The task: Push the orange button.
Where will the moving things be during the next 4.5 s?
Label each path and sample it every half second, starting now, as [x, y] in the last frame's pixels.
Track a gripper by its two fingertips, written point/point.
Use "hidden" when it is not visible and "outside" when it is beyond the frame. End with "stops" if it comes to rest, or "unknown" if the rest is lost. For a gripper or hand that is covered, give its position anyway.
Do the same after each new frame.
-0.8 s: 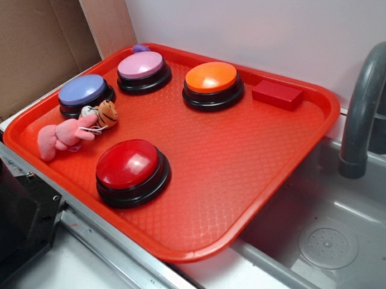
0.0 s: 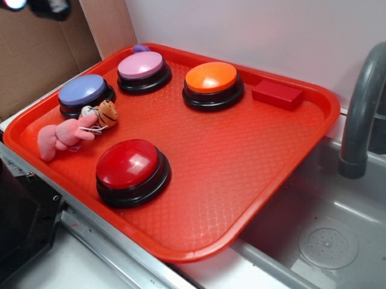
robot's right gripper: [28, 14]/[64, 21] [100, 38]/[127, 50] [99, 36]/[125, 48] [157, 31]/[178, 45] [190, 37]/[217, 50] [200, 63]/[233, 70] [197, 75]/[232, 79] [199, 70]/[233, 79] [189, 42]/[221, 57] [178, 29]/[205, 45]

